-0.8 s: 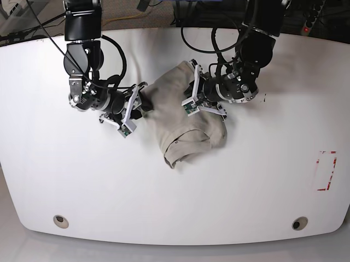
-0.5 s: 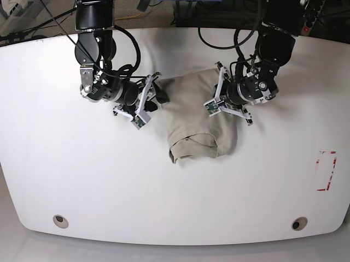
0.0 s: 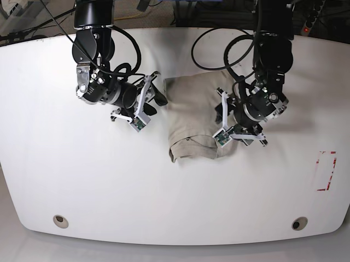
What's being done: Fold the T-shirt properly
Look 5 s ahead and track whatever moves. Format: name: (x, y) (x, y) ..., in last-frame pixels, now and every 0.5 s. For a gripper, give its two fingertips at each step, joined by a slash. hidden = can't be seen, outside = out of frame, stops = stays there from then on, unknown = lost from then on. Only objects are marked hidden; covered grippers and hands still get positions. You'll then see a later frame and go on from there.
beige T-shirt: (201, 115) (200, 115) (202, 122) (280, 119) (333, 107) (335, 106) (338, 105) stops
robot's left gripper: (228, 137)/(218, 126) (204, 143)/(181, 135) (199, 123)/(177, 114) (275, 119)/(255, 109) (332, 111)/(314, 101) outside/(332, 119) (303, 142)/(279, 137) (277, 83)/(252, 79) (274, 17)/(249, 12) outside outside
robot's right gripper: (163, 106)/(154, 113) (143, 112)/(134, 117) (145, 116)/(135, 121) (138, 122)/(128, 127) (138, 118)/(128, 123) (138, 118)/(128, 123) (124, 135)/(113, 140) (106, 99)/(95, 102) (107, 35)/(96, 38) outside outside

